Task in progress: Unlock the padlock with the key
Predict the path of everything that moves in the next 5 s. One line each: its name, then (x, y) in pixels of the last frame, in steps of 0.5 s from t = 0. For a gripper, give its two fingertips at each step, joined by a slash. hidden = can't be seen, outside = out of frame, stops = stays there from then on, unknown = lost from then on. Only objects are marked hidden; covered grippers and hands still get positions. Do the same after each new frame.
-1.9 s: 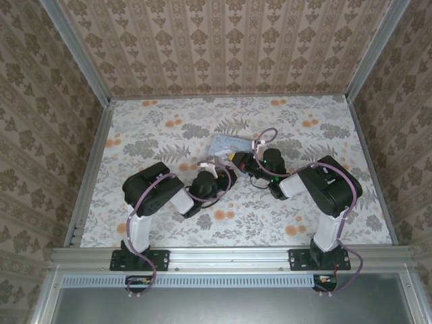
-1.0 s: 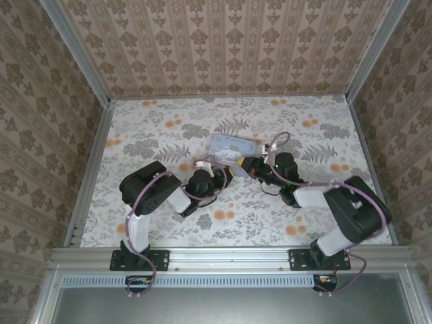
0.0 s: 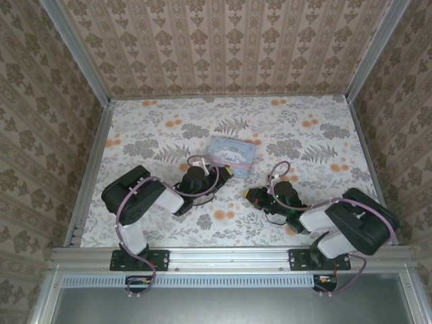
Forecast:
robot's right gripper: (244, 194)/(244, 194) (240, 187)/(240, 187) (239, 185)/(239, 185) (238, 186)/(239, 186) (238, 185)/(239, 185) (239, 183)/(239, 184) (239, 183)/(239, 183) (239, 181)/(239, 181) (238, 180)/(238, 180) (237, 176)/(237, 177) (238, 175)/(238, 175)

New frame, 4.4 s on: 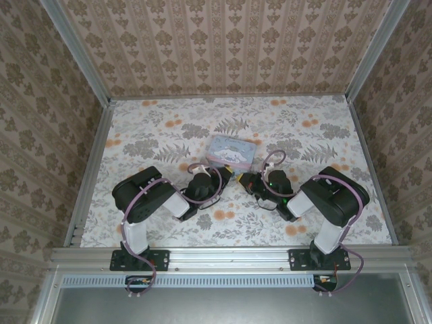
light blue cartoon tin box: (231, 154) (230, 153) (229, 152) (228, 152) (226, 152) (225, 152) (222, 151) (221, 151) stops
small teal padlock: (232, 171) (231, 170) (231, 170) (230, 169) (229, 168) (229, 167) (228, 165) stops
small metal key: (236, 176) (236, 174) (236, 173) (235, 172) (235, 171) (235, 169) (234, 167) (233, 167) (233, 167) stops
robot's left gripper: (231, 172)/(231, 171) (231, 170)/(232, 170) (231, 170)/(231, 170) (230, 170)/(231, 169) (232, 172)/(232, 171) (230, 168)/(230, 168) (228, 167)/(229, 166) stops
robot's right gripper: (237, 178)/(237, 178) (239, 174)/(239, 175) (238, 174)/(238, 175) (238, 174)/(238, 174) (239, 174)/(239, 174) (237, 168)/(237, 168) (234, 166)/(235, 166) stops

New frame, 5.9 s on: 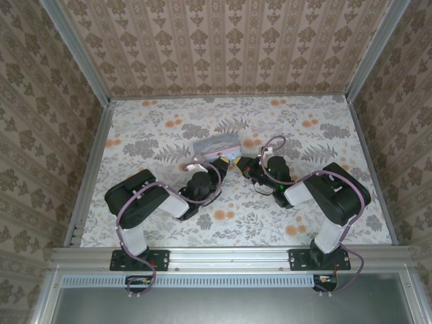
light blue cartoon tin box: (218, 149) (220, 149) (224, 151) (230, 154) (236, 157) stops
small teal padlock: (227, 161) (228, 161) (230, 161) (232, 167) (234, 172) (235, 176) (234, 176) hidden hidden hidden (234, 176)
small metal key: (233, 162) (234, 162) (236, 163) (236, 170) (237, 177) (237, 182) (237, 182) hidden hidden hidden (237, 182)
robot's left gripper: (227, 161)/(227, 161) (229, 161)/(229, 160) (232, 163)/(232, 162) (235, 167)/(236, 166) (236, 176)/(236, 175) stops
robot's right gripper: (233, 162)/(233, 162) (234, 161)/(234, 162) (235, 163)/(235, 163) (235, 169)/(241, 178) (243, 180)/(252, 180) (244, 195)/(253, 191) (242, 196)/(251, 189) (239, 189)/(245, 183) (240, 182)/(240, 181) (237, 183)/(238, 183) (236, 182)/(244, 180)

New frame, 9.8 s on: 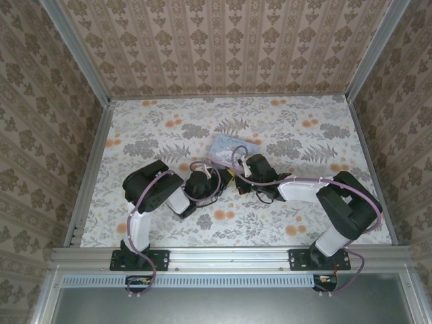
light blue cartoon tin box: (234, 155) (232, 156) (229, 154) (225, 152) (225, 151) (225, 151) (225, 151) (225, 151) (227, 151) (229, 152) (230, 150)
small teal padlock: (232, 174) (231, 175) (231, 174) (231, 172) (231, 172) (231, 172) (231, 172) (231, 172) (233, 172) (237, 170) (242, 166)
robot's left gripper: (233, 176)/(233, 175) (233, 177)/(234, 176) (229, 186)/(232, 181) (221, 190)/(226, 183) (203, 154)/(214, 147) (189, 146)/(205, 141) (189, 147)/(206, 143) (186, 147)/(203, 142) (199, 146)/(218, 149) (199, 153)/(218, 158) (205, 154)/(222, 160)
robot's right gripper: (236, 181)/(237, 181) (234, 179)/(243, 179) (235, 169)/(243, 171) (236, 157)/(244, 160) (239, 172)/(247, 173) (232, 175)/(239, 174) (229, 175)/(235, 173) (231, 174)/(232, 174) (233, 174)/(234, 174) (237, 173)/(238, 174) (239, 172)/(240, 173)

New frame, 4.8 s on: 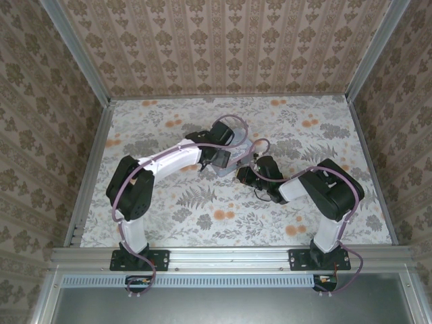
small teal padlock: (240, 169) (244, 162) (247, 156) (247, 154) (253, 142) (257, 149) (249, 164) (239, 180) (232, 193) stops
small metal key: (237, 178) (243, 171) (246, 165) (246, 162) (252, 150) (256, 156) (249, 172) (239, 190) (231, 204) stops
robot's left gripper: (203, 153)/(221, 160) (211, 155)/(225, 159) (217, 154)/(228, 158) (218, 154)/(229, 157) (219, 153)/(229, 157) (218, 153)/(231, 157) (215, 157)/(234, 164) (199, 153)/(221, 155) (161, 155)/(184, 152) (119, 155)/(145, 150) (121, 160)/(145, 156)
robot's right gripper: (238, 172)/(239, 173) (244, 166)/(245, 166) (248, 154)/(249, 155) (248, 155)/(249, 155) (250, 147)/(250, 147) (256, 146)/(257, 147) (240, 185)/(241, 185) (233, 193)/(239, 195) (252, 173)/(269, 180) (286, 144)/(310, 150) (301, 150)/(325, 155)

